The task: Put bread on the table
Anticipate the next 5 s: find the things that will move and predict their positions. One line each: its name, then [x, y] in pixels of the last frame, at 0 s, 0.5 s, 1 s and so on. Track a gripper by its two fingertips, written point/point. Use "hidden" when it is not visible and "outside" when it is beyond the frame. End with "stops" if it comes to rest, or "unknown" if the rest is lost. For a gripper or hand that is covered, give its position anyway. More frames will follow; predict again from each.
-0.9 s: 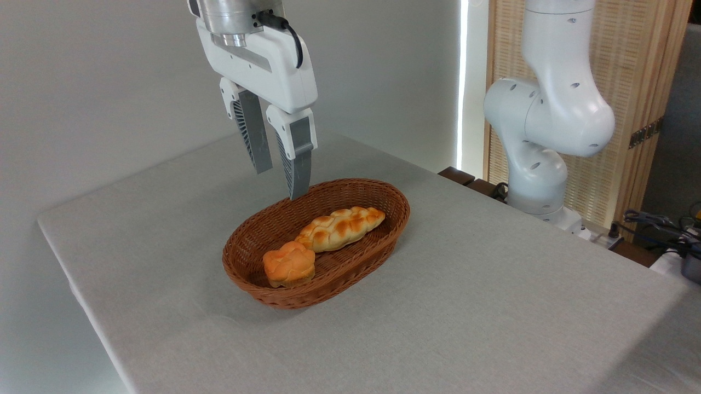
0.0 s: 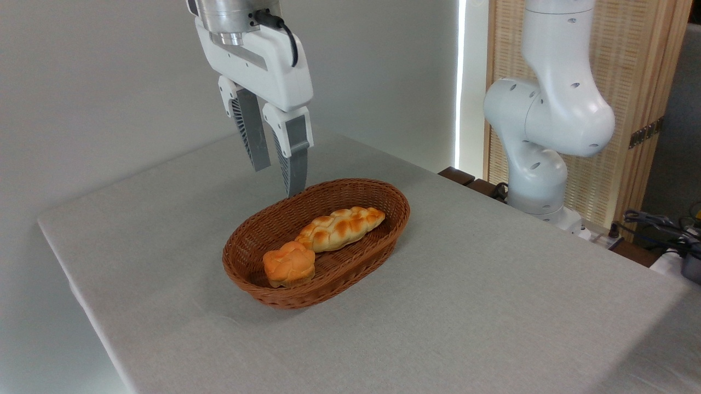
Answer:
round orange bread roll: [289, 265] [289, 265] [289, 265] [288, 266] [288, 267] [288, 267] [291, 261] [299, 244] [304, 249] [305, 293] [306, 338]
robot gripper: [262, 169]/[294, 196] [265, 195]/[292, 222] [271, 221]/[294, 250] [280, 242]/[299, 271] [280, 249]/[297, 276] [284, 254]/[295, 273] [289, 253]/[296, 263] [295, 234]/[303, 243] [296, 227]/[310, 239] [289, 250]/[309, 268] [282, 273]/[308, 296]

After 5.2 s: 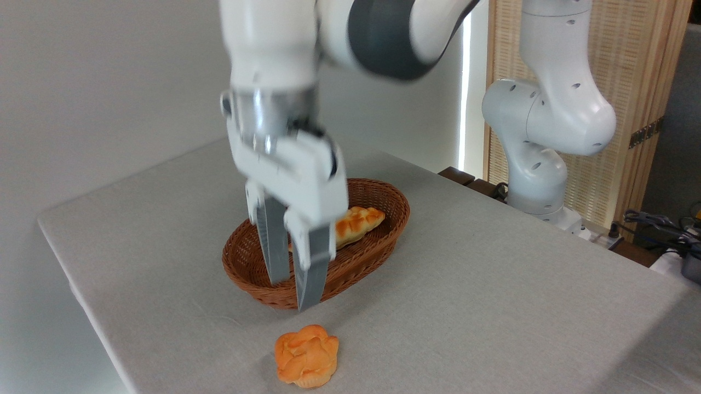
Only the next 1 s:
robot gripper: [279, 282]/[308, 308] [268, 230]/[301, 257] [259, 188]/[296, 217]

